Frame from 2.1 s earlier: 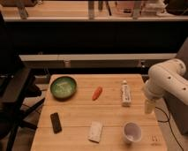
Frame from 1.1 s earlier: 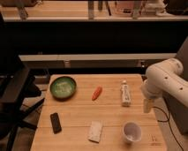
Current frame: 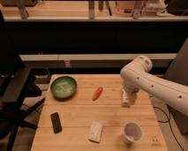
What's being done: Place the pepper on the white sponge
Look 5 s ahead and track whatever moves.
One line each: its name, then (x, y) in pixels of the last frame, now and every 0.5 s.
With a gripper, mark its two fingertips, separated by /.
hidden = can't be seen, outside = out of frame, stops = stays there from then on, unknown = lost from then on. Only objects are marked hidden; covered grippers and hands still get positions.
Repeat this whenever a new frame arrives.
robot's right gripper: (131, 103)/(122, 83) (128, 101)/(117, 83) (125, 100)/(113, 82) (121, 98)/(109, 81) (119, 97)/(106, 81) (117, 96)/(103, 81) (116, 95)/(102, 82) (115, 95)/(100, 82) (113, 95)/(98, 83) (112, 95)/(97, 84) (111, 95)/(95, 86)

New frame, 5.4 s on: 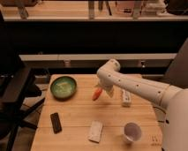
red-orange pepper: (97, 93) (97, 93) (97, 93) (97, 93) (97, 93) (97, 93) (100, 95) (101, 97) (102, 100) (102, 102) (102, 105)
robot's right gripper: (110, 96)/(95, 87) (109, 97)/(93, 89) (108, 99)/(92, 91) (107, 100)/(91, 93) (107, 100)/(91, 94) (107, 101)/(92, 95) (102, 101)/(96, 98) (100, 100)/(99, 100) (101, 102)/(100, 102) (102, 105)/(101, 104) (102, 107)/(101, 106)

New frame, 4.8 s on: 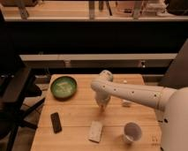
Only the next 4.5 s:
red-orange pepper: (103, 104) (102, 106) (101, 109) (100, 112) (99, 115) (99, 117) (100, 119) (99, 121) (98, 123) (98, 123)
white sponge: (95, 132) (95, 132) (95, 132) (95, 132) (95, 132) (95, 132) (95, 133) (95, 134) (95, 136) (95, 137)
robot's right gripper: (102, 106)/(101, 106) (102, 109)/(101, 108) (100, 111)/(99, 111) (99, 114)/(98, 114) (99, 117)/(98, 117) (99, 121)/(98, 120) (99, 122)/(98, 122) (98, 124)/(97, 124) (98, 126)/(96, 126) (101, 128)/(93, 127)

